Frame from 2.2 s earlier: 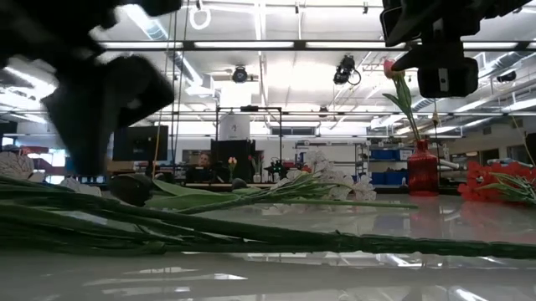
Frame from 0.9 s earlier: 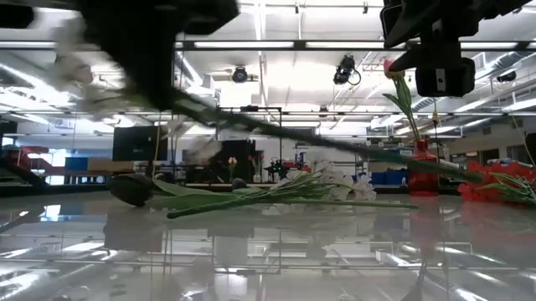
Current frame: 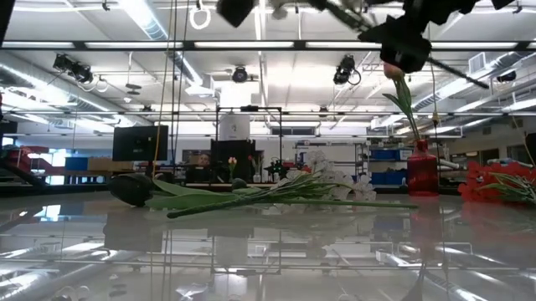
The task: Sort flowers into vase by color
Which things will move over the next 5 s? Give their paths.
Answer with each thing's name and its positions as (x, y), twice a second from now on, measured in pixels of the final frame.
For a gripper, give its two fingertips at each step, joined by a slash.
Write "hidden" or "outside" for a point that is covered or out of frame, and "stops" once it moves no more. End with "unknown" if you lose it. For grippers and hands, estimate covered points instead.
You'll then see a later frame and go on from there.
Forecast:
white flower bunch: (360, 23) hidden hidden hidden hidden (391, 14) (420, 26) (431, 36) (428, 43) (416, 62) (414, 90)
robot's left gripper: (320, 6)/(319, 8) outside outside outside outside outside (209, 9)/outside (208, 13)/outside stops
robot's right gripper: (368, 3)/(361, 37) outside outside (351, 30)/(351, 32) outside outside (414, 40)/(415, 40) (430, 63)/(431, 63) (424, 63)/(425, 63) (414, 76)/(415, 76) (417, 102)/(419, 102)

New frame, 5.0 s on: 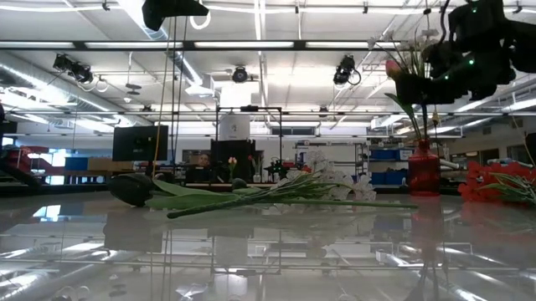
white flower bunch: (414, 90) (416, 99) (414, 112) stops
white flower bunch: (295, 187) (295, 187) (295, 187) (295, 187) (295, 187) (295, 187) (295, 187) (295, 187) (295, 188) (301, 165) (315, 97)
robot's left gripper: (208, 13)/outside (208, 13)/outside (208, 13)/outside (208, 13)/outside (209, 10)/outside outside (244, 76)/(258, 52) (268, 164)/(287, 145) (276, 203)/(296, 185) (294, 189)/(295, 187) (307, 102)/(308, 101)
robot's right gripper: (417, 102)/(419, 102) (411, 104)/(422, 102) (415, 112)/(429, 112) (425, 92)/(440, 95) (414, 84)/(429, 94) (414, 70)/(431, 83) (403, 78)/(424, 92) (401, 84)/(426, 100) (406, 83)/(430, 99) (403, 84)/(425, 99) (366, 65)/(382, 81)

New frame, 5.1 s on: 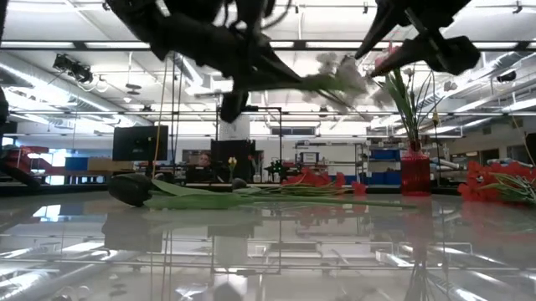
white flower bunch: (318, 84) (272, 20) (239, 8) (244, 10) (264, 12) (285, 17) (326, 29) (381, 35) (433, 30) (440, 38) (420, 52)
robot's left gripper: (302, 85)/(302, 84) (264, 24)/(264, 23) outside outside outside outside outside outside stops
robot's right gripper: (358, 58)/(373, 75) (345, 41)/(356, 57) outside/(318, 10) outside outside outside (311, 11)/(312, 12) (378, 32)/(379, 33) (431, 25)/(432, 25) (435, 45)/(435, 45) (410, 53)/(410, 53)

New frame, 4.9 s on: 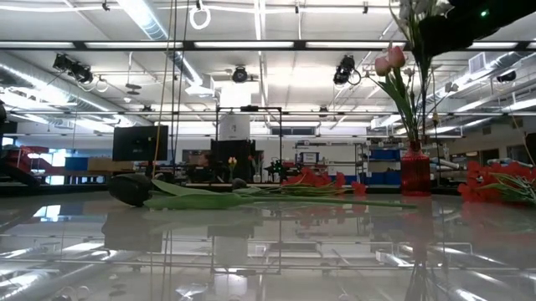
white flower bunch: (418, 112) (413, 113) (414, 114) (426, 114) (437, 113) (449, 111) (445, 111) (422, 111) (407, 110) stops
white flower bunch: (421, 50) (415, 62) (415, 69) (423, 72) (432, 76) (441, 88) (439, 100) (421, 101) (411, 99) stops
red glass vase: (415, 171) (414, 171) (418, 171) (428, 171) (439, 170) (450, 170) (448, 170) (427, 171) (414, 171) stops
pink tulips: (400, 101) (400, 102) (404, 102) (414, 103) (424, 103) (433, 102) (430, 102) (412, 102) (400, 100) stops
robot's right gripper: (414, 52)/(415, 52) (404, 60)/(405, 60) (407, 77)/(407, 77) (410, 81)/(411, 81) (429, 81)/(430, 81) (439, 92)/(441, 92) (436, 107)/(437, 107) (411, 112)/(415, 112) (409, 94)/(422, 95) (419, 61)/(433, 68) (393, 22)/(403, 39)

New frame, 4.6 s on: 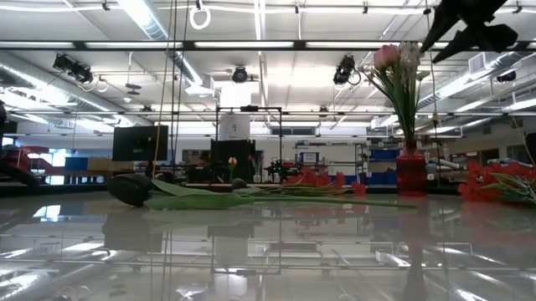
red flower bunch: (504, 183) (504, 183) (504, 183) (504, 183) (504, 183) (500, 185) (494, 189) (480, 188) (480, 188) (480, 188) (474, 191)
robot's left gripper: outside outside outside (232, 12)/outside (250, 65)/(260, 36) (251, 70)/(263, 41) (248, 69)/(257, 37) (247, 70)/(257, 38) (247, 71)/(259, 40) (247, 72)/(258, 41) (224, 49)/(232, 20)
robot's right gripper: (420, 53)/(433, 63) (379, 14)/(388, 33) (361, 40)/(379, 61) (438, 45)/(452, 70) outside outside (499, 189)/outside (481, 185)/(520, 190) (481, 166)/(517, 171) (476, 172)/(511, 177) (465, 197)/(498, 201)

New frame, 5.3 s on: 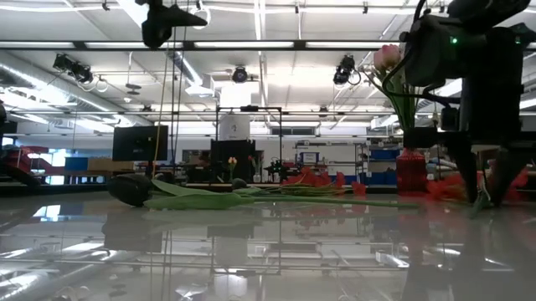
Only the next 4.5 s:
red flower bunch: (479, 191) (425, 171) (406, 89) hidden (425, 10) (397, 10) (396, 10) (385, 11) (387, 21) (407, 23)
robot's left gripper: (207, 25)/outside (206, 16)/outside (206, 16)/outside outside outside outside outside outside outside outside
robot's right gripper: (474, 206)/(494, 208) (434, 169)/(436, 170) (420, 92)/(421, 93) outside outside outside outside outside outside outside

